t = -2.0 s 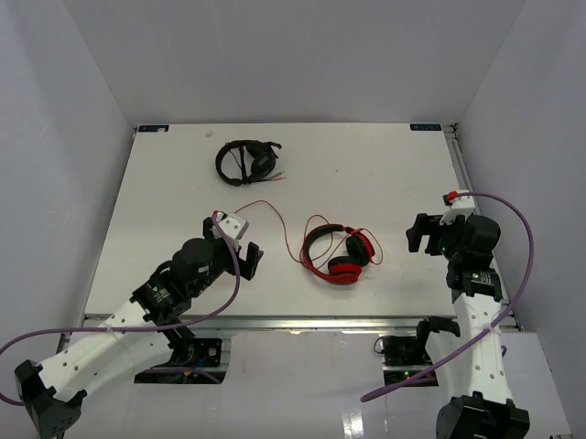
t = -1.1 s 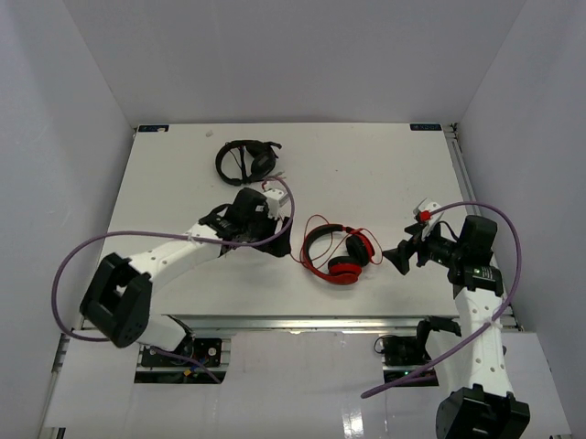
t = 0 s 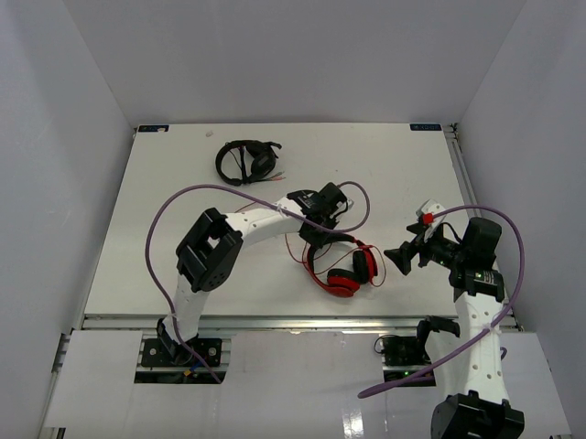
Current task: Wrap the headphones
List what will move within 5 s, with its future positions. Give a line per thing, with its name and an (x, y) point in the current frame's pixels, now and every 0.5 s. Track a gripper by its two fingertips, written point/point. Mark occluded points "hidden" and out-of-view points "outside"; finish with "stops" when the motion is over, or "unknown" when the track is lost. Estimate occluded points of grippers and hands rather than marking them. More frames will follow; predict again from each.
red headphones with cable: (341, 263) (339, 259) (310, 196) (328, 150) (331, 152) (342, 148) (333, 174) (302, 247) (278, 272) (280, 268) (268, 232)
robot's left gripper: (314, 244)/(315, 245) (311, 236)/(313, 237) (268, 175)/(271, 175) (283, 143)/(286, 142) (285, 146)/(287, 146) (297, 146)/(299, 145) (303, 143)/(305, 143) (265, 227)/(266, 228) (245, 250)/(246, 251) (251, 246)/(253, 248) (257, 235)/(259, 236)
robot's right gripper: (384, 250)/(406, 228) (385, 249)/(407, 227) (382, 228)/(395, 198) (336, 243)/(337, 213) (332, 224)/(339, 191) (323, 224)/(329, 202) (328, 204)/(328, 203) (366, 179)/(366, 178) (373, 156)/(373, 156) (370, 147)/(370, 147) (361, 137)/(361, 137)

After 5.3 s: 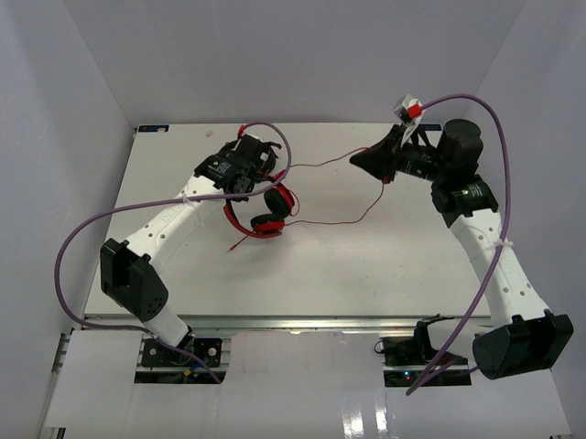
red headphones with cable: (260, 209) (273, 145) (277, 172) (267, 191) (276, 237) (272, 222) (270, 177) (285, 142) (306, 117) (303, 93) (316, 130)
robot's left gripper: (227, 191)/(229, 192) (230, 144)/(232, 143) (234, 172)/(236, 171) (221, 182)/(223, 182) (245, 229)/(247, 230) (237, 202)/(239, 203) (225, 166)/(227, 165) (245, 161)/(246, 160) (279, 148)/(280, 146) (268, 115)/(269, 113) (286, 130)/(287, 129)
robot's right gripper: (349, 159)/(349, 159) (329, 207)/(329, 206) (340, 178)/(340, 178) (352, 162)/(352, 162) (363, 125)/(364, 125) (351, 143)/(351, 142) (340, 170)/(340, 170) (329, 193)/(329, 193) (313, 218)/(313, 218) (318, 227)/(318, 227) (320, 208)/(320, 208)

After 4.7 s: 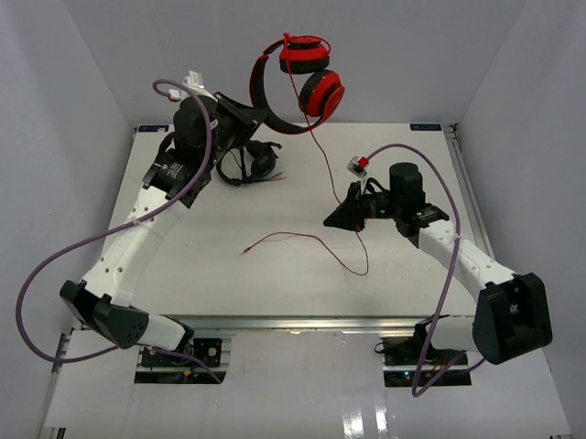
red headphones with cable: (298, 84) (326, 154) (322, 212) (326, 255) (313, 257) (307, 248) (299, 227) (301, 185) (307, 157) (292, 126) (281, 107)
robot's left gripper: (266, 114)/(267, 112) (292, 158)/(293, 157) (283, 215)/(284, 215) (285, 250)/(287, 251) (278, 242)/(280, 243) (279, 235)/(281, 236) (262, 216)/(264, 216) (265, 176)/(267, 176) (268, 157)/(270, 156) (257, 141)/(259, 140) (255, 137)/(256, 135)
robot's right gripper: (322, 222)/(322, 222) (327, 197)/(327, 197) (331, 180)/(331, 180) (331, 188)/(331, 187) (327, 194)/(327, 193) (316, 196)/(316, 196) (318, 202)/(318, 201) (309, 213)/(309, 213) (306, 215)/(306, 215) (308, 220)/(309, 219) (316, 217)/(316, 217)

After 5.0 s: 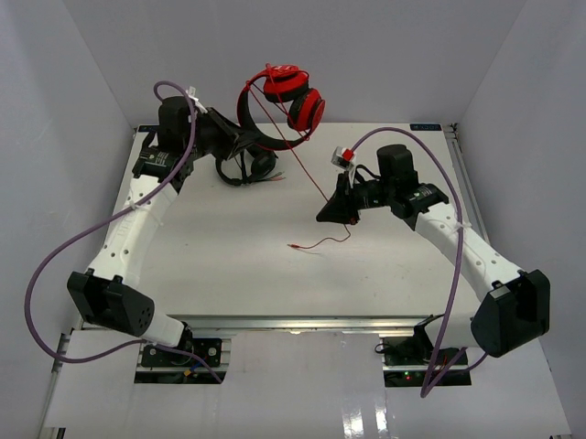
red headphones with cable: (281, 107) (273, 120) (300, 160) (323, 215) (328, 236) (331, 245) (331, 245) (331, 245) (327, 245) (323, 238) (324, 203)
robot's left gripper: (255, 137)/(256, 135) (240, 143)/(241, 142) (271, 193)/(272, 193) (279, 231)/(281, 232) (278, 245)/(278, 245) (279, 239)/(279, 239) (286, 214)/(303, 227) (301, 214)/(315, 226) (306, 226)/(306, 226) (293, 218)/(293, 218) (288, 183)/(289, 183)
robot's right gripper: (316, 217)/(316, 217) (332, 205)/(332, 205) (336, 185)/(336, 185) (332, 192)/(332, 192) (331, 191)/(331, 191) (331, 195)/(331, 195) (332, 198)/(332, 198) (332, 201)/(332, 200) (332, 203)/(332, 203) (331, 205)/(331, 205) (311, 217)/(311, 217)

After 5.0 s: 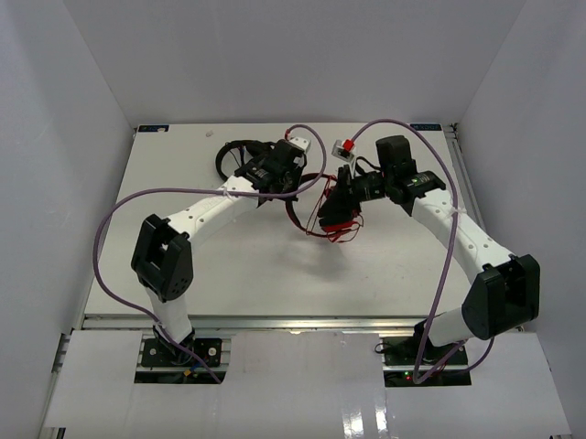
red headphones with cable: (323, 207) (331, 160) (321, 143) (312, 126) (316, 137) (314, 164) (313, 187) (308, 206) (316, 233) (319, 240) (313, 242)
robot's left gripper: (289, 192)/(290, 193) (294, 159)/(295, 159) (276, 163)/(276, 162) (288, 150)/(289, 149) (288, 154)/(288, 153) (285, 183)/(286, 183) (282, 193)/(282, 193) (277, 205)/(278, 205) (284, 229)/(285, 229) (293, 232)/(294, 233) (286, 228)/(286, 228)
robot's right gripper: (316, 214)/(316, 213) (309, 218)/(309, 217) (318, 216)/(318, 216) (323, 214)/(323, 214) (344, 203)/(344, 203) (342, 204)/(342, 203) (346, 194)/(346, 194) (347, 193)/(347, 192) (336, 185)/(336, 185) (333, 193)/(333, 193) (335, 213)/(335, 213)

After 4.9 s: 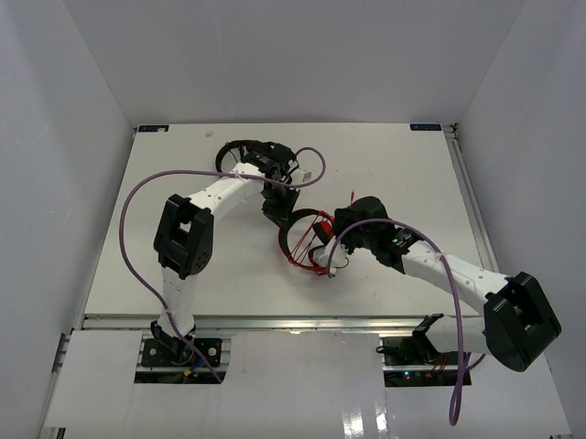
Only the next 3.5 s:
robot's left gripper: (285, 229)/(286, 229) (289, 230)/(290, 231) (290, 225)/(294, 227) (293, 222)/(299, 225) (287, 219)/(303, 225) (279, 178)/(304, 185) (234, 230)/(257, 242) (227, 254)/(246, 266)
robot's right gripper: (335, 212)/(334, 212) (334, 220)/(334, 220) (335, 218)/(327, 211) (321, 226)/(307, 216) (305, 238)/(285, 224) (342, 227)/(350, 191) (372, 239)/(397, 216) (394, 220)/(424, 211)

